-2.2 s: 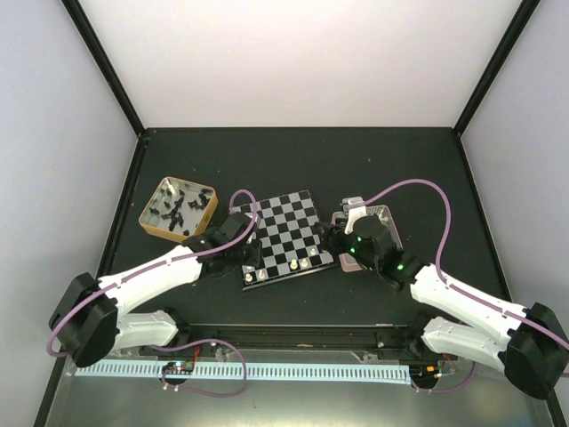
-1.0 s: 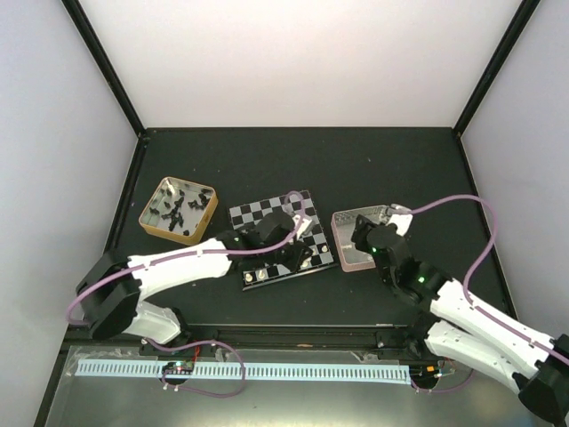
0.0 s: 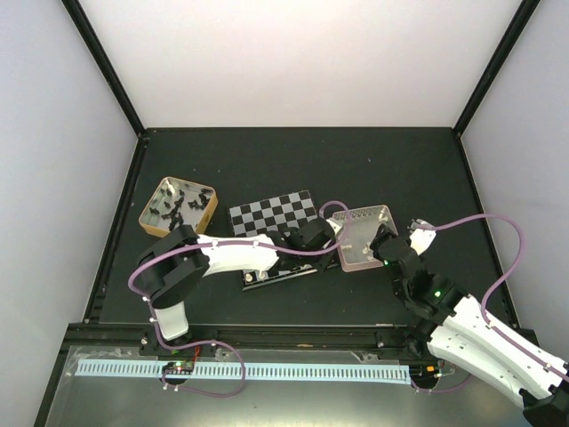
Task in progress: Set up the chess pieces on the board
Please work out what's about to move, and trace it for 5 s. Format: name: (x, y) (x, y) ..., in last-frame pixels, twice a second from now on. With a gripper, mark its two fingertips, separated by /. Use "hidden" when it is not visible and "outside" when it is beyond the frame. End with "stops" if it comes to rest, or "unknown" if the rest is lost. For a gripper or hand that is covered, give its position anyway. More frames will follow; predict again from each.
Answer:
left gripper: (323, 267)/(330, 258) (323, 267)/(330, 258) (323, 267)/(330, 258) (297, 250)/(304, 237) (270, 233)/(278, 216) (260, 222)/(267, 204) (261, 215)/(269, 198) (262, 210)/(269, 195) (255, 205)/(262, 189) (242, 204)/(248, 186) (240, 205)/(246, 187)
right gripper: (381, 225)/(372, 245) (381, 225)/(372, 245) (382, 225)/(373, 245) (373, 229)/(370, 244) (364, 234)/(367, 242) (359, 239)/(366, 244) (356, 244)/(365, 247) (354, 239)/(362, 242) (346, 231)/(352, 232) (312, 234)/(317, 235) (305, 244)/(311, 244)

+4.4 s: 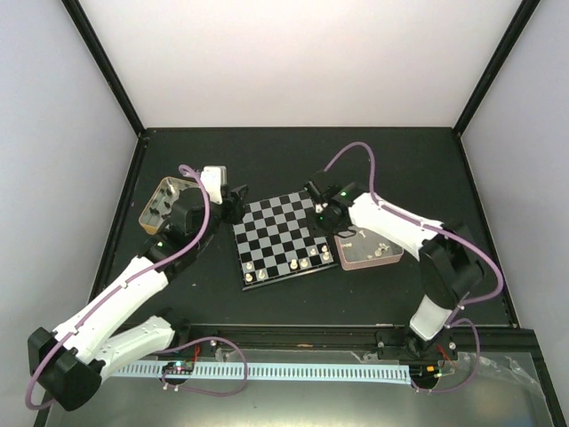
left gripper: (242, 204)/(248, 186) (240, 205)/(246, 187) (239, 205)/(245, 188) (238, 206)/(244, 188) (238, 206)/(244, 188) (238, 206)/(245, 188) (239, 206)/(245, 188) (239, 206)/(246, 188) (240, 206)/(247, 188) (258, 212)/(265, 197) (286, 222)/(290, 211)
right gripper: (313, 233)/(318, 234) (306, 242)/(312, 242) (299, 252)/(305, 251) (297, 254)/(305, 253) (302, 238)/(310, 237) (354, 234)/(362, 236) (357, 232)/(366, 233) (359, 232)/(366, 233) (360, 233)/(366, 234) (353, 222)/(357, 225) (330, 212)/(332, 217)

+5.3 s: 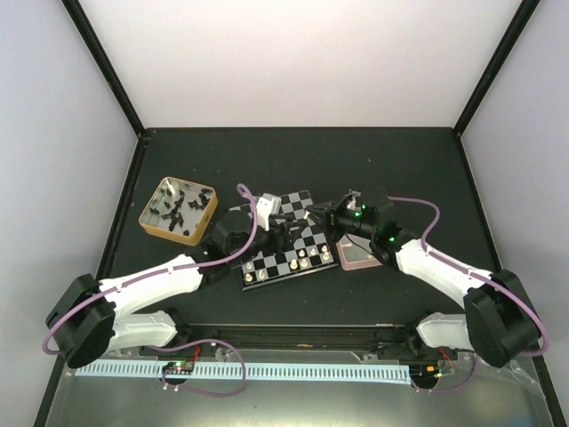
white pawn: (307, 214) (299, 210) (302, 212) hidden (296, 212) (296, 210) (296, 207) hidden hidden (293, 209) hidden
left gripper: (303, 228)/(306, 220) (298, 218)/(299, 211) (301, 220)/(301, 213) (303, 227)/(303, 220) (301, 223)/(300, 213) (300, 217)/(298, 208) (299, 213)/(297, 204) (298, 213)/(297, 204) (297, 212)/(297, 206) (295, 211)/(295, 206) (288, 234)/(291, 230)
right gripper: (308, 210)/(309, 215) (299, 206)/(300, 212) (303, 209)/(303, 214) (302, 217)/(303, 222) (299, 211)/(300, 216) (297, 206)/(298, 211) (297, 204)/(298, 209) (296, 204)/(297, 211) (297, 203)/(299, 212) (309, 200)/(311, 214) (327, 206)/(332, 222)

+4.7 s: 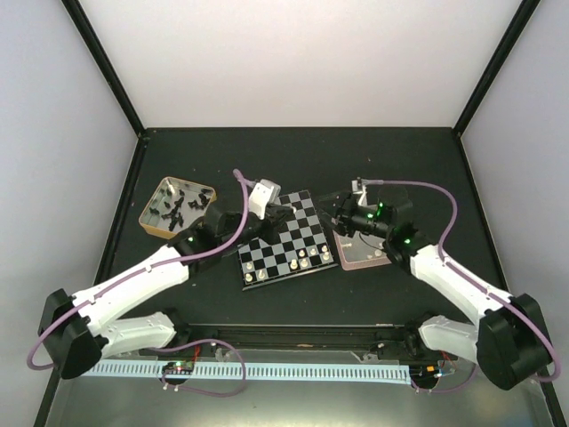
white pawn: (293, 209) hidden hidden hidden hidden hidden (290, 256) stops
left gripper: (293, 212)/(293, 206) (284, 253)/(289, 251) (287, 257)/(292, 254) (287, 257)/(293, 254) (287, 257)/(293, 254) (286, 256)/(293, 254) (286, 254)/(293, 251) (287, 248)/(295, 244) (270, 220)/(277, 207) (254, 216)/(261, 199) (253, 215)/(260, 198)
right gripper: (318, 199)/(321, 216) (334, 213)/(340, 227) (334, 214)/(341, 228) (334, 214)/(341, 228) (334, 214)/(341, 228) (335, 215)/(342, 228) (336, 216)/(343, 229) (338, 218)/(344, 230) (352, 226)/(353, 236) (343, 239)/(349, 246) (344, 239)/(347, 246)

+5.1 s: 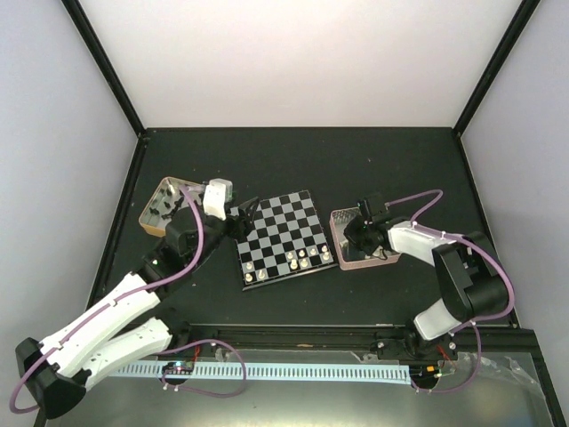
tall white chess piece: (343, 244) (341, 231) (317, 220) (305, 214) (306, 214) (301, 215) (300, 228) (299, 231) (297, 233) (306, 224) hidden
left gripper: (252, 215)/(260, 197) (272, 219)/(278, 205) (303, 228)/(305, 216) (309, 228)/(308, 219) (308, 226)/(307, 218) (304, 225)/(303, 217) (302, 236)/(300, 227) (302, 239)/(300, 230) (301, 242)/(299, 230) (270, 224)/(278, 211) (229, 216)/(236, 191)
right gripper: (344, 239)/(347, 246) (343, 226)/(345, 232) (320, 216)/(320, 221) (307, 209)/(308, 215) (306, 209)/(307, 215) (301, 210)/(303, 216) (300, 222)/(301, 227) (300, 225)/(301, 229) (299, 224)/(300, 229) (307, 220)/(309, 226) (278, 271)/(284, 275)

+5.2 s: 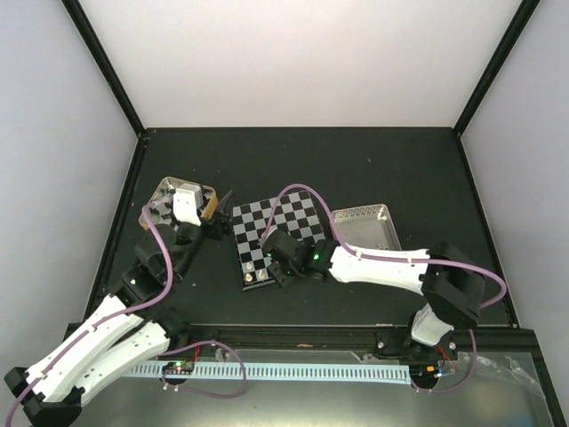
right gripper: (276, 272)/(283, 277) (285, 267)/(292, 272) (294, 262)/(300, 267) (303, 258)/(309, 261) (311, 253)/(318, 256) (320, 248)/(327, 251) (329, 243)/(335, 246) (337, 238)/(344, 241) (346, 233)/(353, 236) (355, 228)/(362, 231) (364, 223)/(371, 226)

